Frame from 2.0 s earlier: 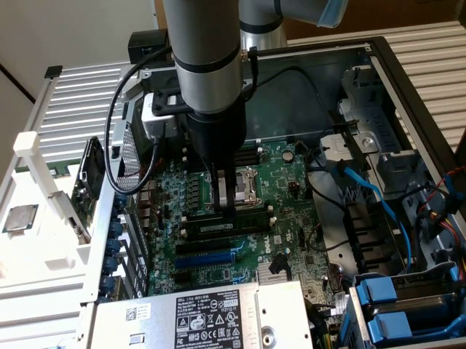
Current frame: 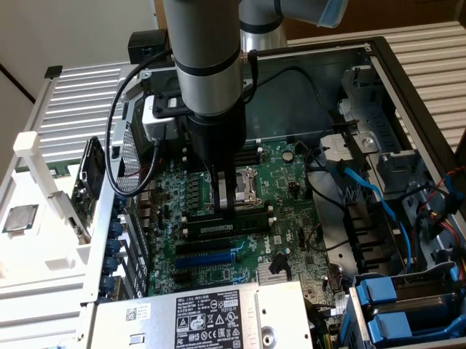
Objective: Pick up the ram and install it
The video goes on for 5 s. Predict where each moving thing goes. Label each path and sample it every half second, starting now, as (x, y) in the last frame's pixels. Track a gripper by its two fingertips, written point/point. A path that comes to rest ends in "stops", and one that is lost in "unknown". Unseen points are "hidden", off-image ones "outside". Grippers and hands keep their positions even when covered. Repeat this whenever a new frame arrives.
gripper: (199, 182)/(199, 182) (199, 183)/(199, 183) (199, 183)/(199, 183) (199, 180)/(199, 181) (199, 168)/(199, 169) stops

